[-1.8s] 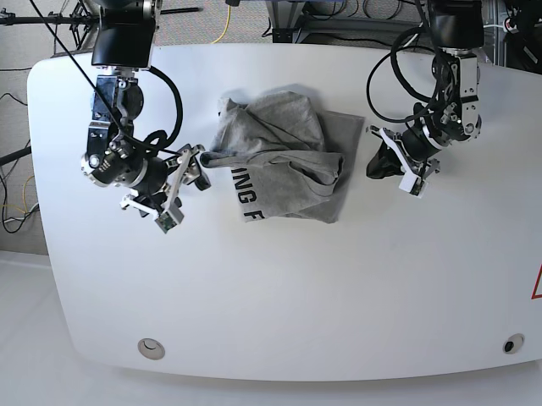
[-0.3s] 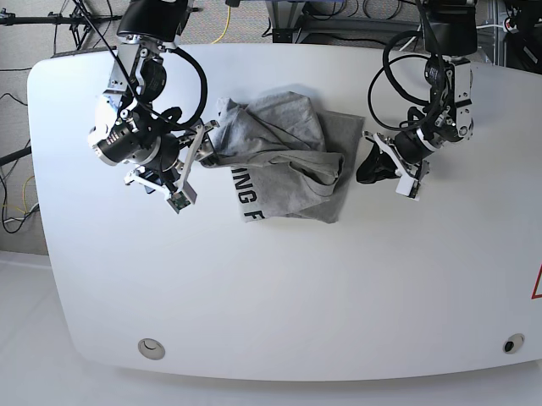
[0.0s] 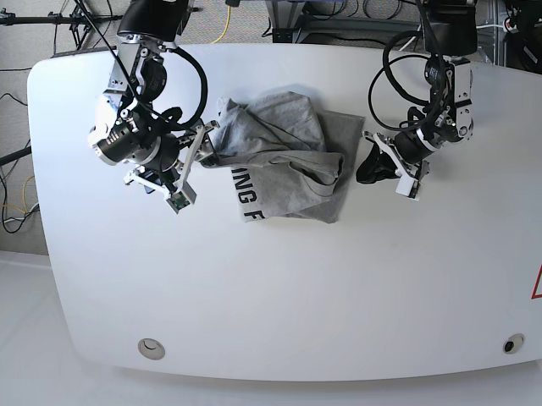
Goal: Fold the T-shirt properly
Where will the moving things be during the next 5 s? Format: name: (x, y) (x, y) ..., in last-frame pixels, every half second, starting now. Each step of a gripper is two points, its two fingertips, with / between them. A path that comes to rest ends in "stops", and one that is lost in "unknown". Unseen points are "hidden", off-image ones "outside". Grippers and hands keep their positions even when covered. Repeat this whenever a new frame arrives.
robot's left gripper: (364, 180)/(364, 180) (364, 183)/(364, 183) (364, 183)/(364, 183) (364, 183)/(364, 183) (366, 189)/(366, 189) (366, 191)/(366, 190) (368, 200)/(368, 200) (370, 213)/(370, 213) (370, 212)/(370, 212) (374, 212)/(374, 212) (376, 211)/(376, 211)
robot's right gripper: (212, 162)/(186, 177) (223, 155)/(197, 172) (230, 152)/(209, 166) (219, 165)/(218, 165) (255, 161)/(254, 162) (280, 143)/(279, 144) (302, 150)/(302, 151) (318, 134)/(317, 135) (328, 126)/(327, 127) (337, 118)/(325, 154) (322, 142)/(307, 173)

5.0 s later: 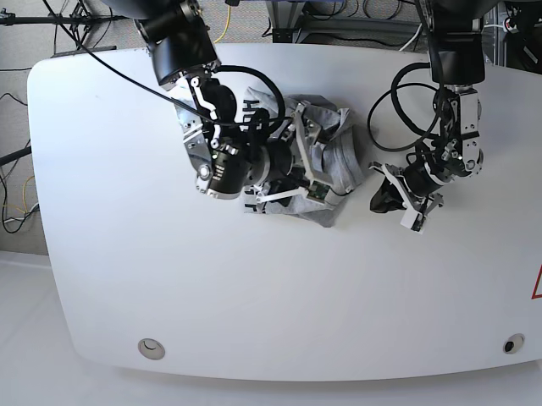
grey printed T-shirt: (298, 155) (301, 150) (303, 145) (304, 143) (304, 143) (304, 143) (304, 143) (304, 143) (304, 143) (303, 143) (297, 150)
robot's left gripper: (376, 211)/(376, 211) (378, 208)/(378, 208) (378, 206)/(378, 206) (380, 206)/(380, 206) (415, 230)/(415, 229) (406, 183)/(406, 183) (377, 143)/(377, 143) (355, 124)/(355, 124) (347, 109)/(347, 109) (344, 101)/(344, 100) (338, 131)/(338, 131)
robot's right gripper: (322, 142)/(307, 173) (277, 161)/(258, 189) (290, 134)/(271, 161) (316, 130)/(300, 160) (306, 169)/(290, 199) (295, 195)/(276, 223) (284, 227)/(267, 247) (277, 237)/(277, 237) (277, 232)/(277, 232) (272, 218)/(271, 218) (259, 209)/(259, 209)

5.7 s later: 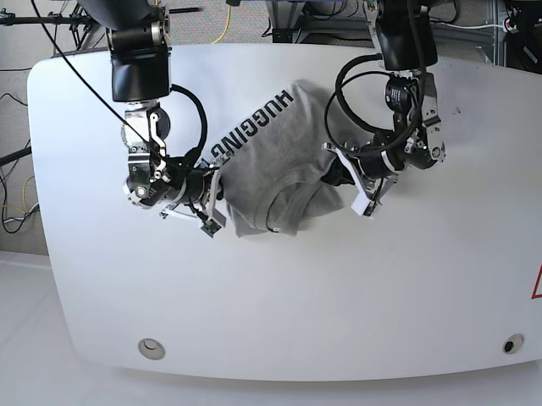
grey printed T-shirt: (289, 160) (281, 160) (278, 157) (278, 155) (278, 155) (278, 155) (282, 161) (292, 176) (293, 188) (294, 200) (294, 200)
robot's left gripper: (329, 182)/(329, 182) (325, 195)/(325, 195) (307, 202)/(307, 202) (337, 204)/(337, 204) (387, 204)/(387, 204) (435, 154)/(435, 154) (449, 130)/(449, 130) (454, 129)/(454, 129) (454, 130)/(454, 130) (454, 130)/(454, 130) (464, 128)/(464, 128)
robot's right gripper: (223, 190)/(223, 190) (209, 167)/(209, 167) (210, 144)/(210, 144) (187, 157)/(186, 158) (167, 189)/(167, 190) (215, 160)/(214, 160) (244, 139)/(244, 140) (268, 157)/(268, 157) (267, 195)/(267, 195) (268, 210)/(268, 211) (251, 231)/(250, 231)

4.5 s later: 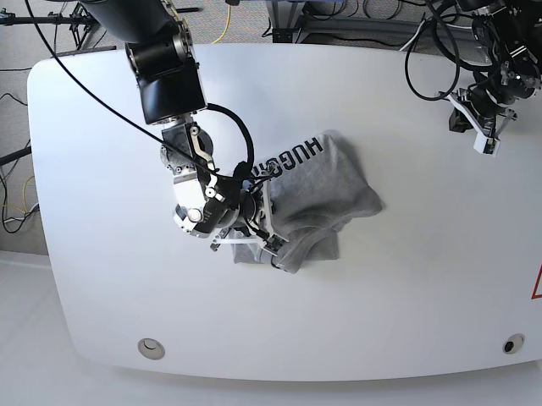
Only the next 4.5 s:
robot's left gripper: (454, 130)/(454, 130) (464, 128)/(464, 128) (511, 134)/(511, 134) (521, 83)/(521, 83) (492, 48)/(492, 48) (462, 16)/(462, 16) (422, 9)/(422, 9) outside outside (369, 18)/(369, 18)
robot's right gripper: (268, 210)/(268, 211) (251, 231)/(250, 231) (138, 224)/(138, 224) (38, 142)/(38, 143) outside (44, 1)/(43, 1) outside outside outside outside

